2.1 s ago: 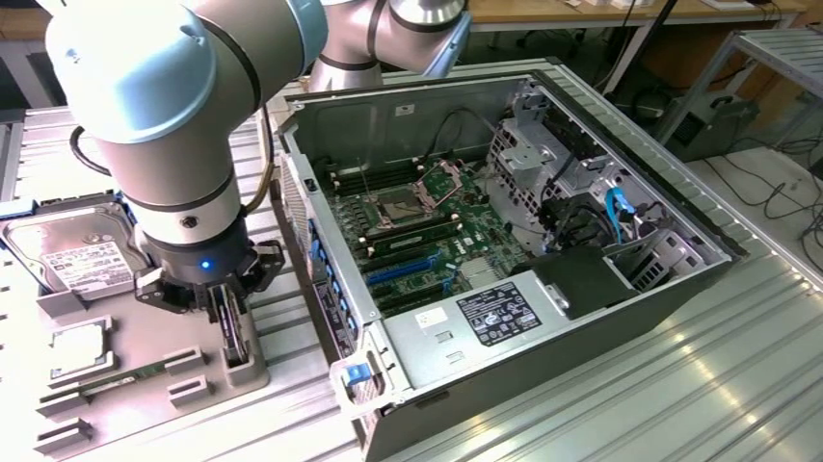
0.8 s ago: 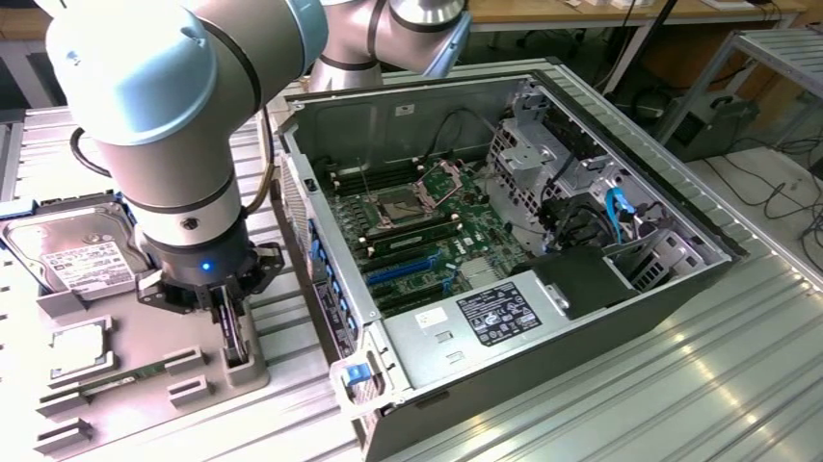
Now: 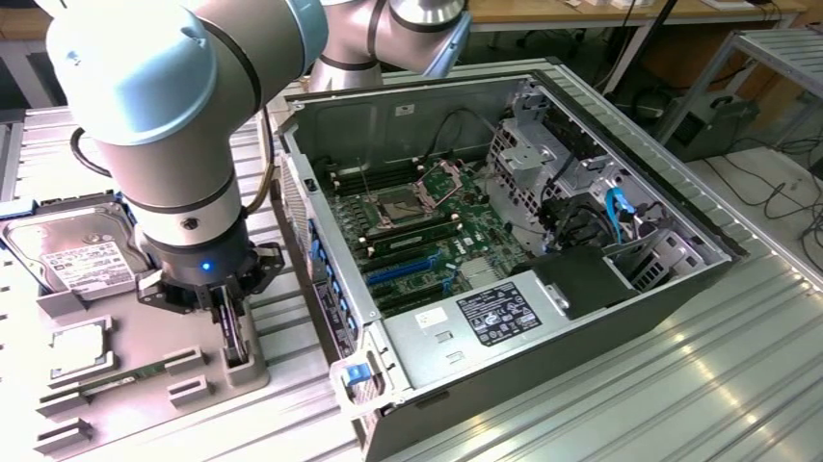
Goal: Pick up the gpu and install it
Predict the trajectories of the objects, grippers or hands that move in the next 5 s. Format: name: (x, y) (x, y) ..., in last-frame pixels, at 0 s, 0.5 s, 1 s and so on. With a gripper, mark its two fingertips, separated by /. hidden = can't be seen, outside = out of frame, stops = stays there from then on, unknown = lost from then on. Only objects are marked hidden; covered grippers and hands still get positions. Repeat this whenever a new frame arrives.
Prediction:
graphics card with fan: (228, 318) (228, 318) (227, 315) (223, 305) (219, 295) (212, 277) (204, 259) (201, 247) (200, 242) (199, 238) (197, 231)
gripper: (237, 312)/(221, 316) (237, 312)/(221, 316) (237, 309)/(220, 314) (232, 295)/(215, 300) (230, 288)/(212, 293) (224, 271)/(205, 276) (216, 243)/(195, 248) (214, 239)/(193, 243) (213, 235)/(191, 239) (212, 231)/(190, 235) (210, 226)/(188, 231)

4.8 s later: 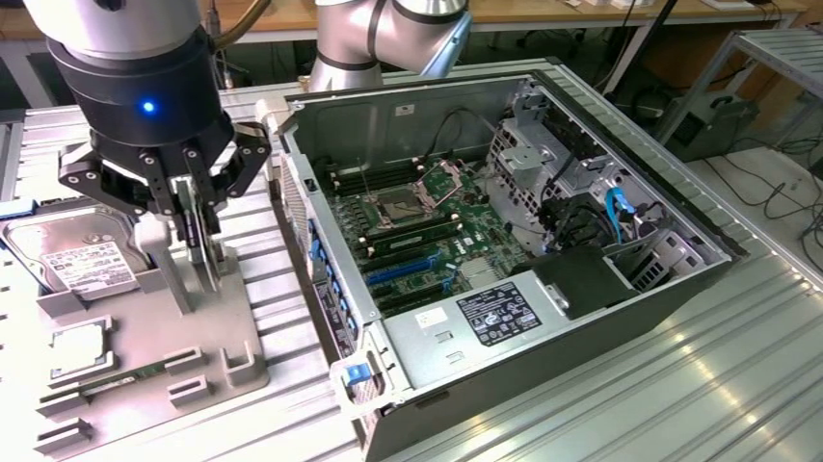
graphics card with fan: (198, 235) (196, 227) (195, 223) (193, 219) (192, 214) (190, 209) (188, 203) (186, 196) (183, 189) (181, 182) (179, 175)
gripper: (211, 228)/(189, 232) (209, 222)/(187, 227) (208, 218)/(185, 223) (207, 214)/(184, 219) (205, 211)/(182, 215) (204, 205)/(180, 210) (202, 199)/(178, 204) (200, 193)/(176, 198) (198, 188)/(174, 192) (196, 181)/(171, 185) (194, 174)/(168, 178)

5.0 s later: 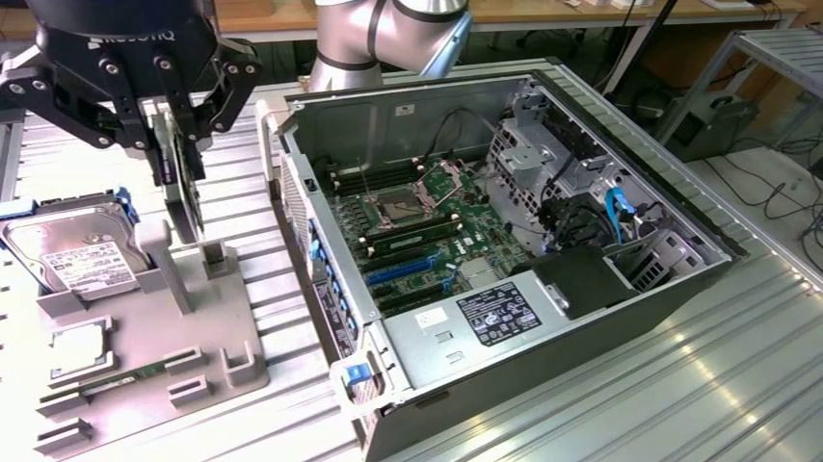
graphics card with fan: (179, 175) (176, 167) (173, 160) (170, 150) (166, 140) (163, 131) (159, 122) (159, 122) (165, 120) (172, 119) (182, 117)
gripper: (194, 174)/(168, 178) (192, 168)/(166, 172) (190, 160)/(163, 164) (187, 150)/(159, 154) (184, 140)/(155, 144) (181, 131)/(152, 135) (178, 123)/(149, 127) (179, 123)/(149, 127) (183, 122)/(154, 126) (190, 121)/(161, 125) (199, 120)/(171, 124)

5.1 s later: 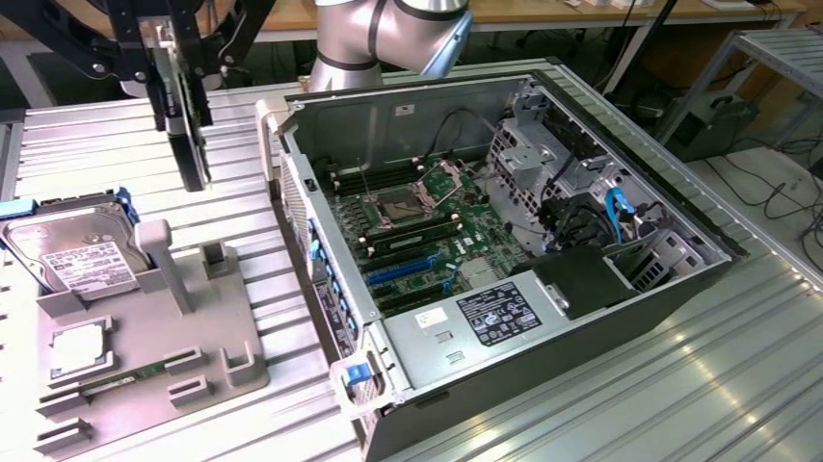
graphics card with fan: (184, 117) (192, 115) (200, 114) (211, 112) (220, 111) (228, 109) (233, 108) (240, 108) (249, 107) (257, 106) (266, 105)
gripper: (200, 120)/(172, 124) (207, 119)/(179, 123) (213, 118)/(185, 122) (222, 117)/(195, 121) (229, 116)/(202, 120) (236, 115)/(210, 119) (242, 114)/(216, 118) (248, 113)/(222, 117) (255, 113)/(229, 116) (264, 111)/(238, 115) (270, 111)/(245, 114)

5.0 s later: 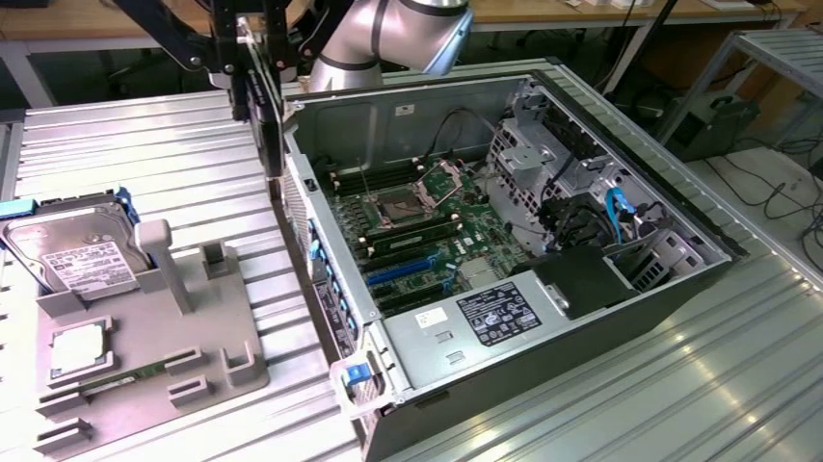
graphics card with fan: (266, 105) (274, 104) (282, 104) (291, 103) (299, 103) (308, 103) (316, 103) (323, 102) (330, 101) (337, 101) (346, 101)
gripper: (270, 111)/(245, 114) (278, 110)/(253, 113) (286, 108)/(261, 112) (292, 108)/(267, 111) (297, 107)/(273, 110) (309, 105)/(285, 108) (316, 105)/(292, 108) (322, 104)/(299, 107) (329, 103)/(306, 106) (336, 102)/(313, 105) (343, 101)/(321, 104)

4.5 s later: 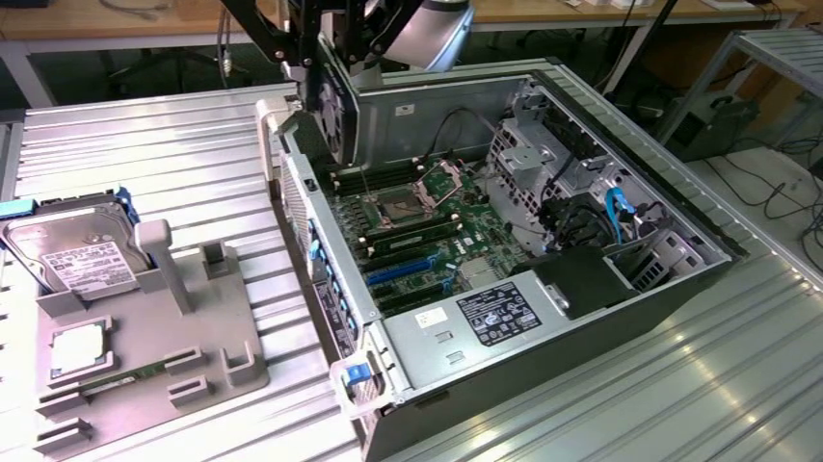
graphics card with fan: (337, 101) (346, 101) (355, 101) (364, 100) (372, 100) (379, 99) (387, 99) (395, 99) (403, 98) (411, 98) (418, 97)
gripper: (336, 102)/(313, 105) (343, 101)/(321, 104) (352, 100)/(330, 103) (360, 99)/(338, 102) (367, 98)/(345, 101) (374, 97)/(352, 100) (380, 96)/(359, 99) (387, 96)/(366, 98) (392, 95)/(372, 97) (401, 94)/(381, 96) (407, 93)/(387, 95)

